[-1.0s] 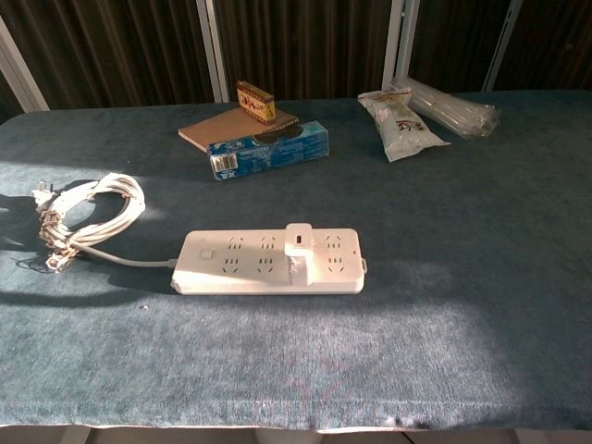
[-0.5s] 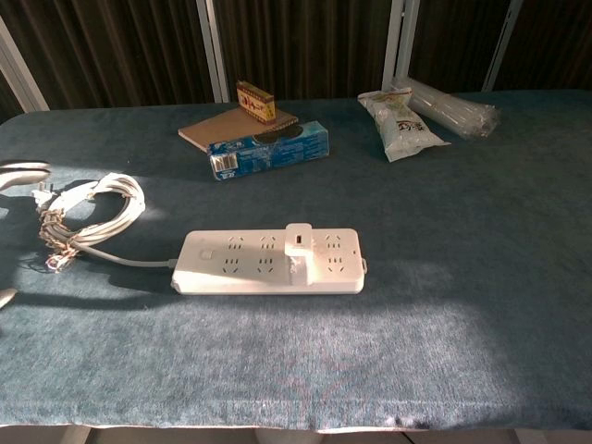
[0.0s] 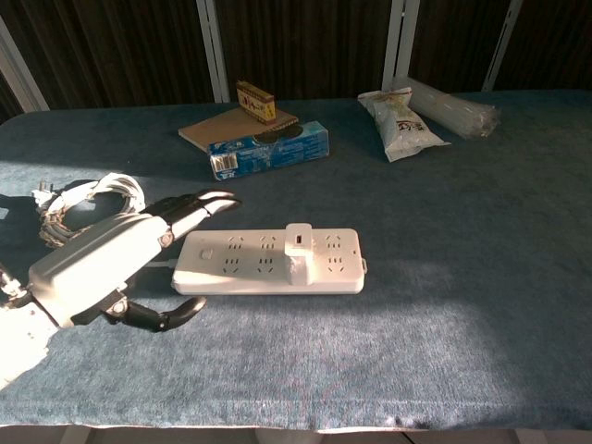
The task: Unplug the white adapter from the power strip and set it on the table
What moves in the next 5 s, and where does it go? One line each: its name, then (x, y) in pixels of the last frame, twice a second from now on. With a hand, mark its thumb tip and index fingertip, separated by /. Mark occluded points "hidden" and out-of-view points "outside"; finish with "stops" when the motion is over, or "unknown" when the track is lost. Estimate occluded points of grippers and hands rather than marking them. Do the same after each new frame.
white adapter: (299, 253) (299, 253) (299, 253) (300, 253) (305, 253) (311, 253) (318, 254) (319, 254) (299, 235) (197, 205) (88, 267)
white power strip: (268, 262) (268, 262) (268, 262) (270, 263) (274, 263) (279, 263) (284, 264) (280, 267) stops
left robot hand: (204, 300)/(240, 203) (282, 293)/(317, 208) (303, 293)/(338, 212) (308, 289)/(338, 219) (315, 287)/(338, 234) (321, 286)/(342, 236) (328, 287)/(349, 238) (328, 284)/(348, 236) (311, 265)/(329, 216) (214, 235)/(234, 180) (110, 292)/(133, 220)
right robot hand: outside outside outside outside outside (532, 274)/(454, 232) (449, 292)/(374, 262) (412, 303)/(341, 277) (417, 292)/(347, 263) (475, 236)/(402, 191) (556, 204)/(473, 145)

